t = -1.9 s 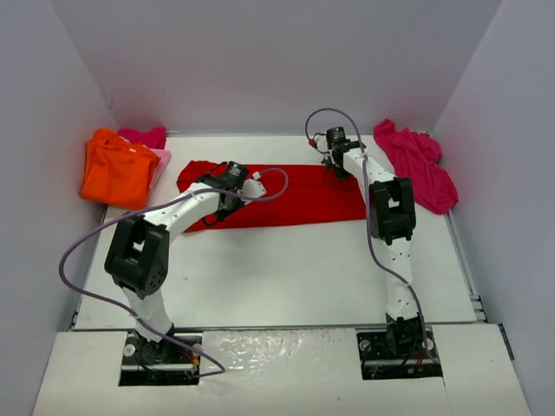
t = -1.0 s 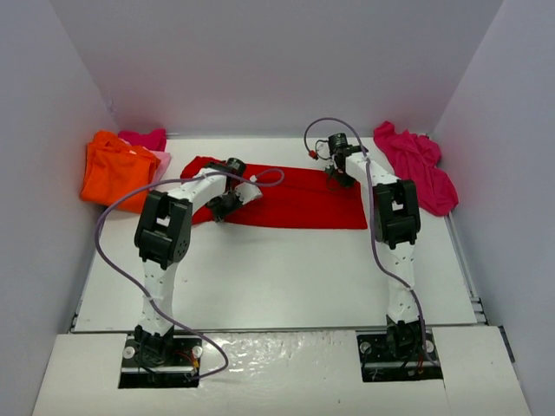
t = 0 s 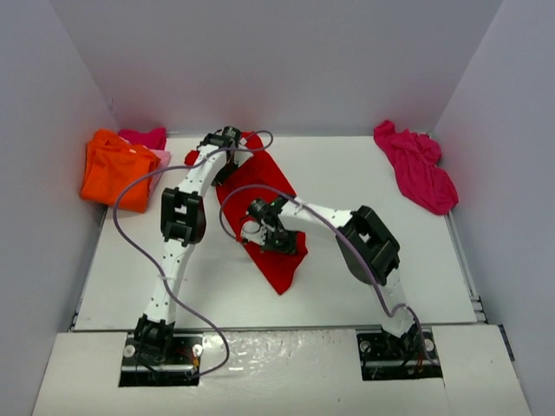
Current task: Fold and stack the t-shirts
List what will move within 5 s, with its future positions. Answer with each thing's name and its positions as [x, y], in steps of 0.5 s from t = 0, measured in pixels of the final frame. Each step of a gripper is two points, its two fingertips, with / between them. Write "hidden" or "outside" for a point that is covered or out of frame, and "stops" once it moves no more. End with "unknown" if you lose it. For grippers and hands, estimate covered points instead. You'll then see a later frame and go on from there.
red t-shirt: [257, 208] [253, 213] [253, 215] [253, 215] [253, 215] [253, 217] [253, 223] [252, 230] stops
robot's left gripper: [212, 185]/[212, 185] [209, 181]/[209, 181] [207, 168]/[209, 170] [244, 213]/[244, 214] [237, 228]/[237, 228] [232, 238]/[232, 238] [217, 237]/[217, 237] [215, 221]/[218, 225] [212, 240]/[218, 247] [209, 273]/[214, 276] [216, 281]/[219, 282]
robot's right gripper: [297, 255]/[297, 255] [284, 272]/[284, 272] [297, 247]/[297, 247] [326, 223]/[326, 223] [306, 245]/[306, 245] [299, 266]/[299, 266] [292, 290]/[292, 290] [296, 286]/[294, 276] [321, 250]/[323, 238] [310, 288]/[311, 281] [306, 296]/[307, 291]

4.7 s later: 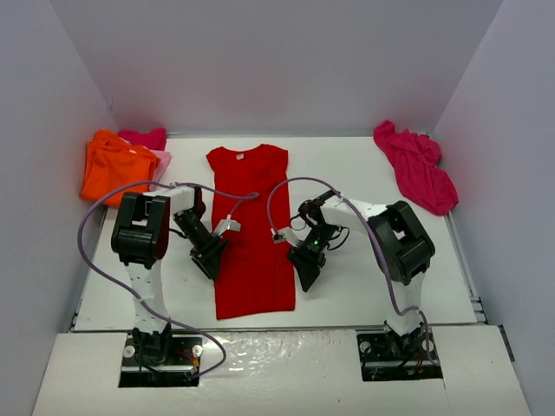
red t-shirt: [251, 231] [251, 231] [251, 231] [251, 230] [252, 229] [252, 221] [250, 211] [248, 201] [247, 198] stops
robot's left gripper: [212, 280]/[216, 281] [217, 282]/[221, 282] [214, 281]/[220, 282] [218, 285]/[218, 285] [217, 282]/[217, 282] [220, 270]/[220, 270] [225, 254]/[225, 254] [225, 220]/[225, 220] [227, 202]/[228, 202] [222, 188]/[227, 191] [209, 219]/[216, 222]
robot's right gripper: [309, 294]/[309, 288] [305, 302]/[306, 296] [299, 311]/[302, 308] [299, 309]/[299, 309] [298, 302]/[298, 302] [299, 285]/[299, 285] [294, 278]/[294, 278] [281, 236]/[281, 236] [279, 219]/[279, 219] [283, 206]/[288, 199] [289, 209]/[293, 199]

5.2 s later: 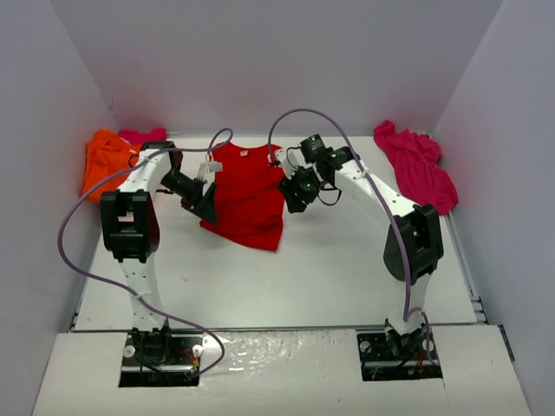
robot's left gripper: [210, 222]/[217, 225] [220, 230]/[227, 233] [221, 229]/[228, 231] [217, 231]/[225, 233] [216, 235]/[225, 236] [221, 232]/[228, 233] [227, 220]/[227, 220] [227, 206]/[227, 206] [227, 205]/[227, 205] [224, 202]/[224, 202] [222, 199]/[222, 199]
robot's right gripper: [293, 213]/[298, 203] [295, 213]/[300, 203] [295, 214]/[300, 204] [295, 213]/[300, 203] [295, 213]/[300, 203] [293, 216]/[298, 206] [293, 217]/[298, 208] [289, 225]/[293, 214] [286, 217]/[287, 209] [278, 215]/[278, 215] [282, 208]/[282, 208]

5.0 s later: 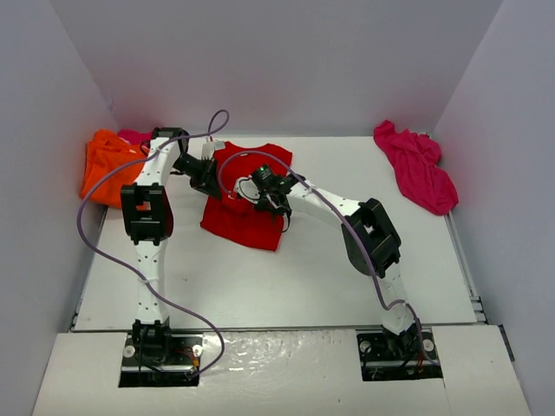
robot's left gripper: [222, 199]/[222, 199] [222, 199]/[222, 199] [222, 199]/[222, 199] [222, 199]/[222, 199] [221, 200]/[221, 200] [221, 201]/[221, 201] [221, 201]/[221, 201] [222, 200]/[222, 200] [221, 189]/[221, 189] [220, 181]/[220, 181] [216, 173]/[216, 173]
robot's right gripper: [282, 208]/[282, 208] [281, 218]/[284, 195] [276, 206]/[276, 206] [278, 214]/[279, 202] [282, 210]/[284, 198] [278, 215]/[280, 203] [277, 221]/[278, 208] [278, 215]/[278, 215] [274, 203]/[274, 203] [273, 189]/[273, 188] [277, 182]/[277, 182]

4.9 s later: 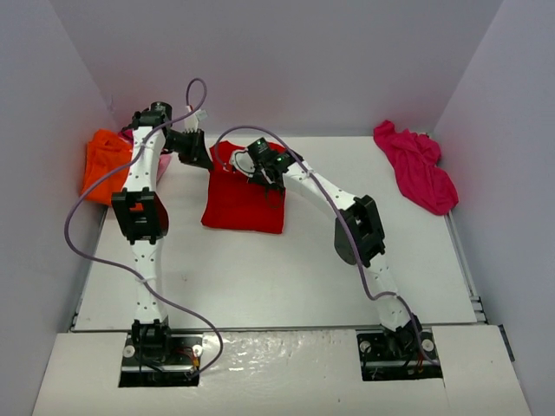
robot's left gripper: [215, 169]/[215, 169] [217, 178]/[223, 177] [207, 182]/[213, 184] [211, 220]/[214, 223] [208, 213]/[210, 216] [209, 214]/[211, 217] [211, 222]/[214, 227] [206, 220]/[213, 229] [214, 226]/[214, 226] [215, 228]/[215, 228] [215, 236]/[215, 236]
robot's right gripper: [277, 181]/[277, 181] [280, 185]/[284, 171] [297, 185]/[302, 167] [301, 222]/[304, 205] [284, 236]/[285, 219] [280, 237]/[281, 221] [281, 236]/[282, 219] [282, 237]/[283, 220] [283, 236]/[284, 220] [285, 226]/[285, 226] [292, 232]/[292, 232]

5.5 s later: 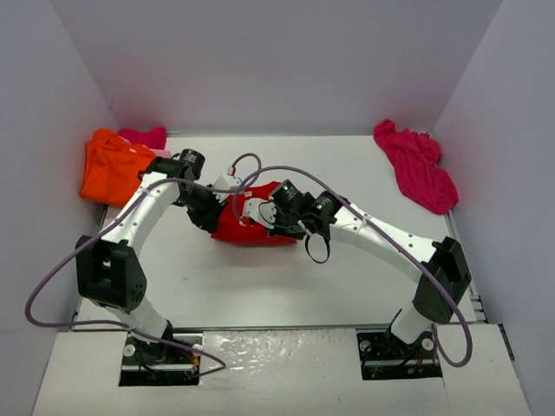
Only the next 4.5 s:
red t-shirt: [254, 214] [256, 208] [251, 196] [246, 181] [246, 178] [246, 177] [246, 177] [246, 177] [247, 177] [253, 177]
robot's left gripper: [215, 234]/[215, 234] [222, 205]/[222, 205] [217, 190]/[217, 190] [208, 159]/[217, 166] [190, 123]/[209, 132] [188, 180]/[205, 181] [203, 181]/[217, 178] [203, 183]/[216, 179] [216, 182]/[226, 175] [230, 186]/[231, 185]
robot's right gripper: [292, 231]/[292, 231] [297, 196]/[297, 196] [293, 183]/[293, 183] [291, 170]/[296, 156] [310, 153]/[321, 135] [342, 152]/[363, 138] [342, 182]/[361, 170] stops

